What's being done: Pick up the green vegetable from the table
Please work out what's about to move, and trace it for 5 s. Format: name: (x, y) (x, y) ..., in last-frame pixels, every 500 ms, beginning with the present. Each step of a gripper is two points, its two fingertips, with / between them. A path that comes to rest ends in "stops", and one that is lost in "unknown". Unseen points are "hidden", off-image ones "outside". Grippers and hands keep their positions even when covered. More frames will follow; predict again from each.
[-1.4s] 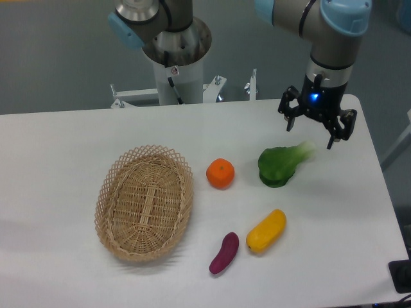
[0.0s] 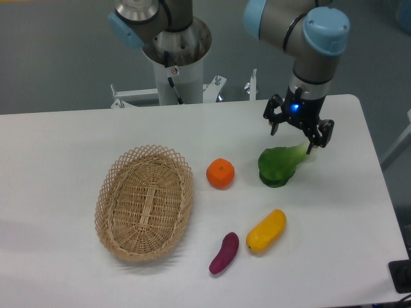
green bok choy: (283, 164) (283, 164) (283, 164) (283, 164) (283, 164) (283, 164) (283, 164) (284, 166) (289, 169) (285, 176) (280, 183)
gripper: (309, 151)/(276, 134) (298, 151)/(273, 129) (315, 154)/(294, 130) (326, 153)/(306, 130) (319, 153)/(298, 131) (314, 155)/(294, 133) (312, 158)/(294, 141) (310, 155)/(300, 145) (318, 156)/(308, 148) (314, 165)/(303, 158) (305, 170)/(292, 164)

